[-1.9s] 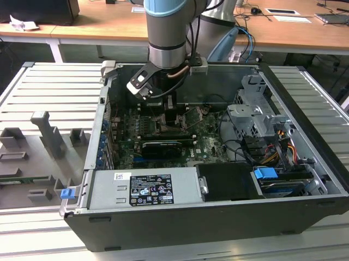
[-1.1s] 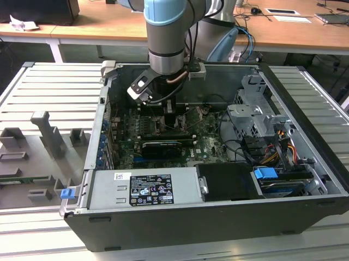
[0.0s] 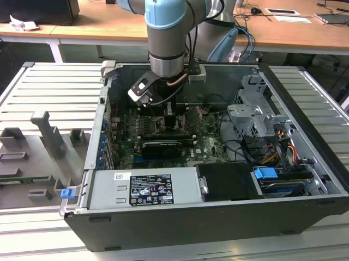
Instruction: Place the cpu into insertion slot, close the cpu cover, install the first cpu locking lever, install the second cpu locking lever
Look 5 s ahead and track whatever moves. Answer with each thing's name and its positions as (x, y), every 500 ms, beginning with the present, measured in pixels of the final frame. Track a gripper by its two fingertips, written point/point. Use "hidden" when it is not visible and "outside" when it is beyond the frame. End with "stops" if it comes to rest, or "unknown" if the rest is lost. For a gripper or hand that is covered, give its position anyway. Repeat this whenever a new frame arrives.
gripper: (170, 132)/(169, 121) (170, 132)/(169, 121) (170, 133)/(169, 120) (170, 132)/(169, 119) (170, 130)/(169, 119) (170, 127)/(170, 122) (170, 124)/(170, 124) (170, 124)/(170, 124) (170, 121)/(170, 121) (170, 118)/(170, 118) (170, 117)/(170, 117)

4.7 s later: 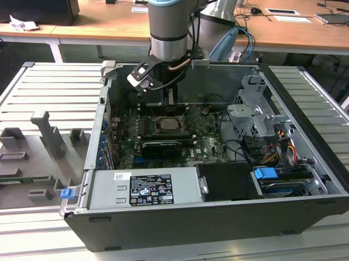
gripper: (170, 118)/(170, 118) (170, 117)/(170, 117) (171, 117)/(171, 116) (171, 116)/(171, 116) (171, 116)/(171, 116) (171, 115)/(171, 115) (171, 114)/(171, 114) (171, 112)/(171, 112) (171, 110)/(171, 110) stops

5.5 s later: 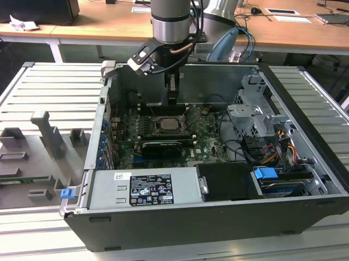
gripper: (172, 107)/(172, 106) (172, 104)/(172, 104) (173, 104)/(173, 104) (173, 103)/(173, 103) (173, 102)/(173, 102) (174, 101)/(174, 101) (177, 101)/(177, 101) (178, 101)/(178, 101) stops

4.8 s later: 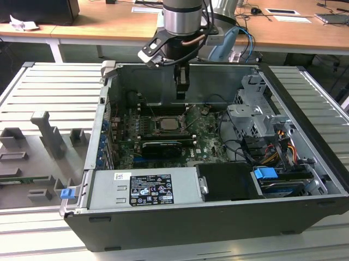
gripper: (180, 101)/(180, 101) (181, 101)/(181, 101) (182, 101)/(182, 101) (183, 101)/(183, 101) (185, 101)/(185, 101) (186, 101)/(186, 101) (187, 101)/(187, 101) (190, 101)/(190, 100) (194, 102)/(194, 101) (198, 102)/(198, 102) (202, 102)/(202, 102)

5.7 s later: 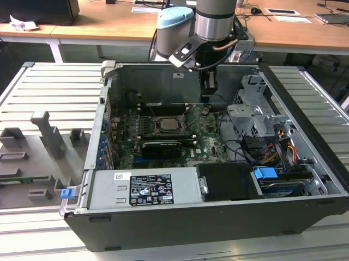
gripper: (204, 104)/(204, 103) (204, 107)/(204, 107) (204, 112)/(204, 111) (203, 114)/(203, 114) (203, 114)/(203, 114) (202, 114)/(202, 114) (201, 114)/(201, 114) stops

